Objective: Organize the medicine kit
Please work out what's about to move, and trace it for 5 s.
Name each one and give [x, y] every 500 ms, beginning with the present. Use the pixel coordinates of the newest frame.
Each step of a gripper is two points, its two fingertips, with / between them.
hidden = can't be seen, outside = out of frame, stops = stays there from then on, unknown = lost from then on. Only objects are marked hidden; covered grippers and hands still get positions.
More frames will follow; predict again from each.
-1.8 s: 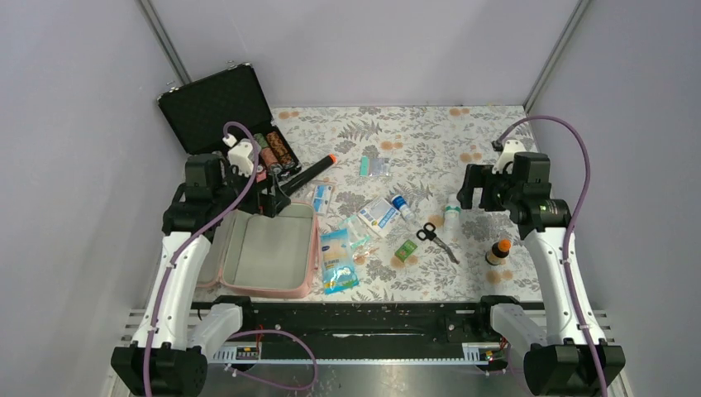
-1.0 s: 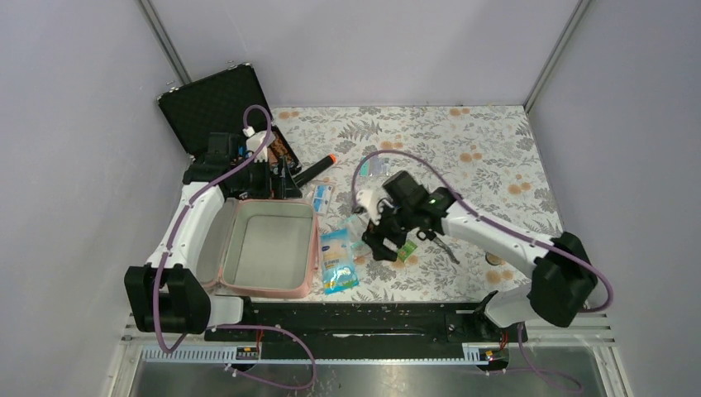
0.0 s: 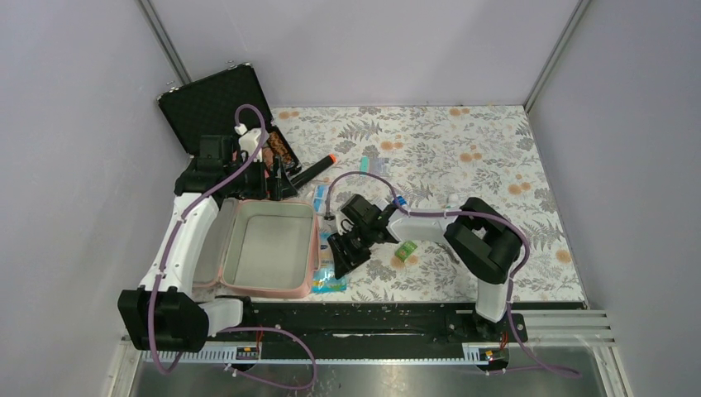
blue cotton swab packet: [331, 263] [344, 242] [352, 223] [339, 218] [325, 214] [271, 198] hidden hidden [271, 241] stops
robot's left gripper: [272, 190]/[296, 192] [278, 194]/[301, 193] [311, 193]/[328, 194] [337, 207]/[346, 206] [332, 209]/[333, 209] [272, 189]/[273, 191] [267, 218]/[267, 219] [278, 229]/[278, 230] [275, 239]/[275, 243] [286, 222]/[285, 224] [280, 233]/[279, 241]
robot's right gripper: [336, 277]/[345, 272] [357, 272]/[357, 272] [365, 235]/[365, 235] [354, 231]/[354, 231] [351, 240]/[358, 230] [377, 226]/[385, 216] [377, 227]/[385, 218] stops

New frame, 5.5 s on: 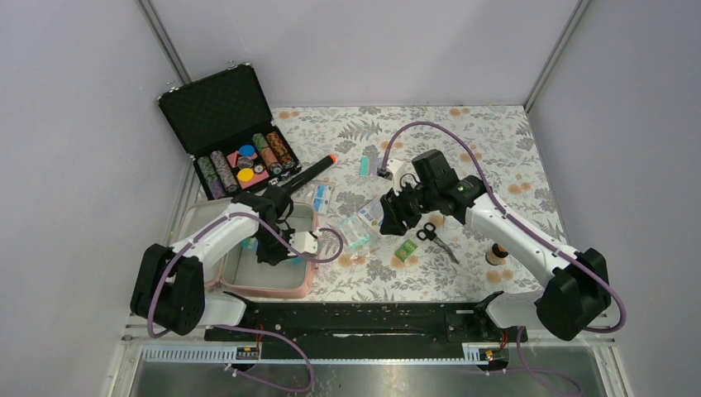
blue cotton swab packet: [274, 247] [273, 244] [273, 234] [275, 225] stops
robot's left gripper: [275, 264]/[275, 265] [277, 262]/[276, 265] [276, 248]/[275, 252] [270, 234]/[270, 240] [278, 222]/[281, 238] [296, 208]/[312, 222] [300, 207]/[315, 220] [301, 205]/[316, 218] [305, 202]/[320, 214] [310, 200]/[327, 206] [315, 196]/[332, 199]
robot's right gripper: [380, 231]/[388, 221] [382, 231]/[389, 221] [382, 232]/[389, 221] [382, 231]/[390, 221] [381, 223]/[394, 211] [371, 208]/[385, 193] [373, 216]/[386, 204] [378, 214]/[381, 212] stops

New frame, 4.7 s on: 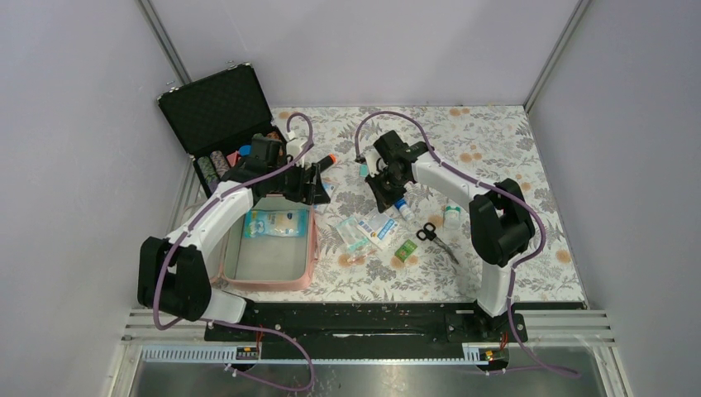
white gauze packet: [378, 227] [378, 227] [379, 228] [375, 216] [371, 202] [362, 205] [352, 208] hidden hidden hidden hidden
robot's left gripper: [313, 195]/[330, 199] [314, 198]/[330, 202] [311, 199]/[327, 205] [311, 199]/[327, 205] [319, 200]/[334, 205] [345, 196]/[356, 200] [347, 197]/[348, 197] [299, 187]/[301, 189] [265, 211]/[266, 213] [271, 201]/[272, 204] [273, 208]/[276, 219]
robot's right gripper: [380, 211]/[380, 211] [375, 214]/[385, 207] [377, 224]/[390, 216] [383, 229]/[388, 227] [378, 199]/[378, 199] [367, 203]/[367, 203] [361, 209]/[369, 206] [386, 228]/[395, 219] stops

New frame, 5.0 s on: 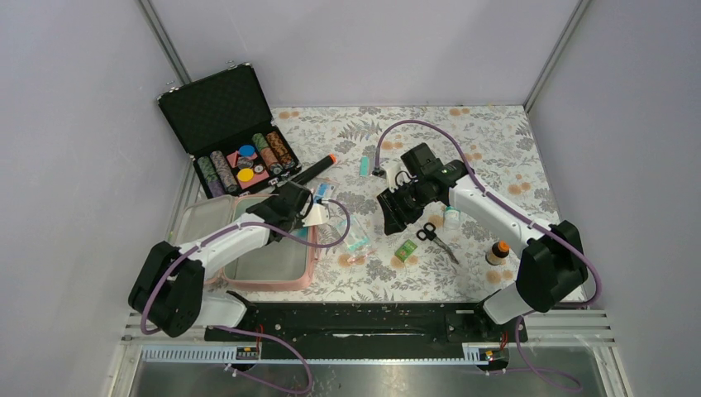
white and blue bandage roll: hidden hidden [403, 208] [403, 208] [401, 208] [390, 203] [379, 199] [369, 195] [364, 200] [344, 214] [296, 225]
robot's left gripper: [273, 208]/[276, 219] [272, 211]/[279, 229] [284, 206]/[303, 222] [295, 207]/[317, 218] [297, 207]/[318, 217] [303, 180]/[324, 188] [341, 166]/[351, 167] [365, 174]/[369, 177] [368, 178]/[369, 179] [348, 193]/[349, 194] [307, 210]/[308, 212]
robot's right gripper: [386, 232]/[395, 224] [390, 231]/[402, 220] [396, 223]/[411, 209] [395, 215]/[408, 202] [397, 213]/[407, 204] [400, 208]/[405, 205] [376, 188]/[379, 185] [367, 194]/[370, 191] [366, 196]/[370, 192] [373, 213]/[382, 202] [382, 229]/[392, 219]

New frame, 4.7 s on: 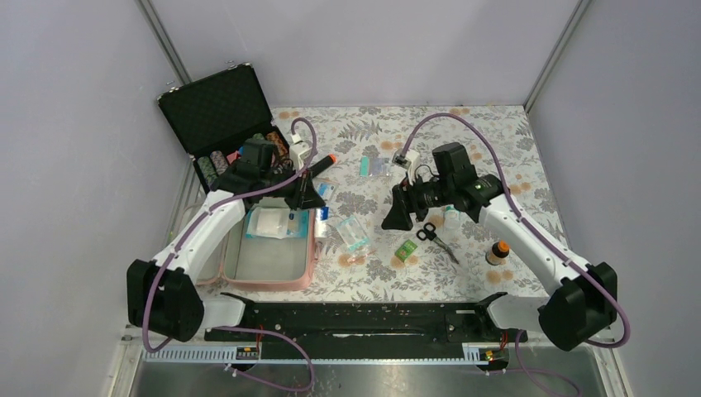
white and blue bandage roll: [321, 223] [273, 228] [285, 229] [297, 230] stops
robot's left gripper: [325, 202]/[326, 203] [284, 209]/[285, 211] [286, 220]/[288, 221] [301, 215]/[303, 216] [293, 193]/[309, 201] [270, 187]/[293, 192] [257, 181]/[280, 185] [273, 188]/[292, 188] [283, 188]/[301, 187] [274, 180]/[293, 182] [286, 174]/[304, 178]
robot's right gripper: [382, 225]/[391, 213] [383, 231]/[393, 221] [384, 232]/[394, 222] [384, 232]/[395, 222] [383, 235]/[396, 227] [363, 234]/[377, 224] [362, 235]/[368, 231] [366, 236]/[366, 236] [363, 245]/[375, 237] [363, 246]/[367, 242] [375, 247]/[375, 247]

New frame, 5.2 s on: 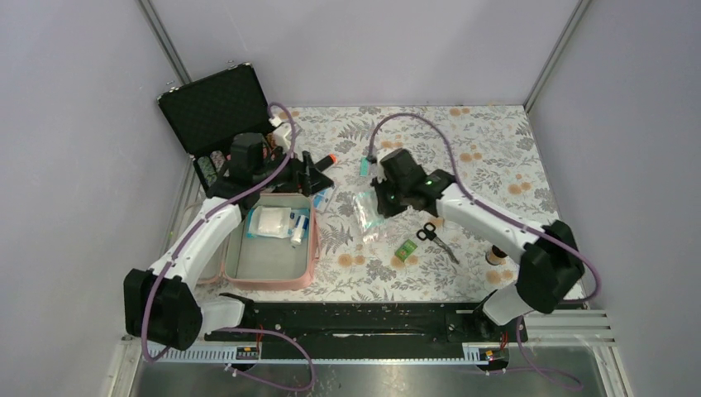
clear packet with teal edge: [368, 216] [370, 206] [364, 205] [287, 203] [262, 244] [259, 249] [257, 252] stops
robot's left gripper: [317, 173]/[332, 181] [356, 185]/[366, 193] [360, 195]/[361, 195] [285, 193]/[286, 193] [257, 241]/[258, 241] [245, 236]/[246, 236] [235, 227]/[247, 233] [254, 200]/[272, 206] [307, 169]/[325, 176] [314, 175]/[329, 180] [323, 185]/[329, 187]
robot's right gripper: [379, 211]/[379, 211] [380, 202]/[380, 202] [370, 208]/[380, 204] [376, 213]/[391, 206] [375, 215]/[389, 208] [374, 217]/[388, 210] [365, 213]/[380, 207] [350, 183]/[361, 173] [373, 202]/[389, 191] [408, 199]/[428, 185] [410, 206]/[430, 192]

